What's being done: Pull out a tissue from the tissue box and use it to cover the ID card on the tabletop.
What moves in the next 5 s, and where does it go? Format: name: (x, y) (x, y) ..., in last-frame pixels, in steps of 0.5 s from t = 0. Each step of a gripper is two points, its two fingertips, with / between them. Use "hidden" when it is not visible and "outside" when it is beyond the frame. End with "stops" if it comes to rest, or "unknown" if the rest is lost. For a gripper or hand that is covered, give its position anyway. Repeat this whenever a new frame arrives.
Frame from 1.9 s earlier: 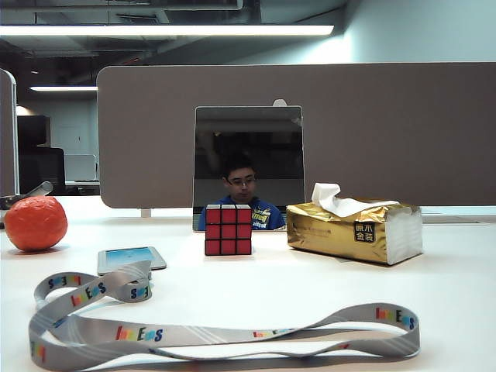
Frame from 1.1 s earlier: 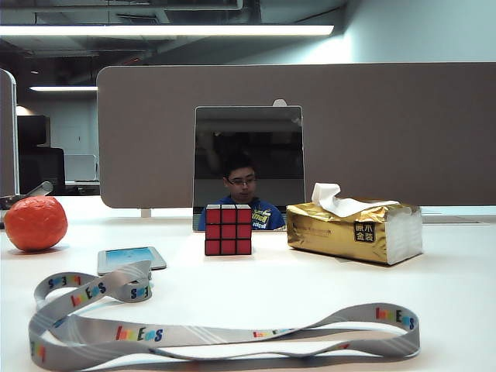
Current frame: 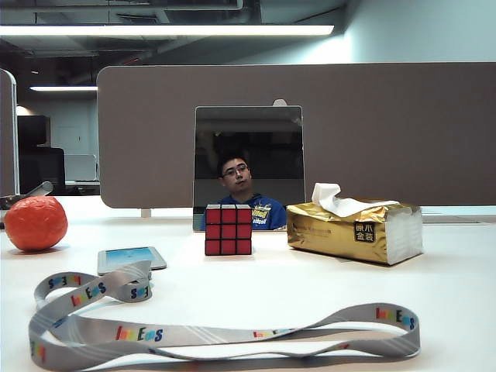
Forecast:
white tissue: (345, 202) (345, 202) (345, 202) (345, 202) (345, 202) (345, 202) (345, 202) (345, 201) (343, 158) (308, 82) (226, 97)
robot's right gripper: outside outside outside outside (379, 32)/(387, 36) (336, 119)/(356, 125) (326, 169)/(356, 175) (322, 196)/(353, 201) (327, 132)/(328, 133) (292, 12)/(294, 13) (204, 23)/(206, 24)

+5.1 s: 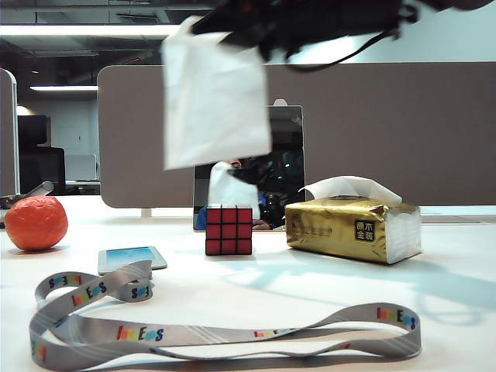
white tissue: (215, 98) (147, 148) (154, 163) (169, 189) (162, 210) (107, 218) (101, 245) (97, 261) stops
robot's right gripper: (196, 28)/(198, 29) (126, 81)/(128, 82) (129, 96)/(131, 97) (150, 135)/(152, 135) (132, 169)/(134, 170) (70, 174)/(72, 175) (58, 178)/(76, 191) (66, 180)/(85, 191) (173, 97)/(180, 100) (249, 10)/(251, 11) outside

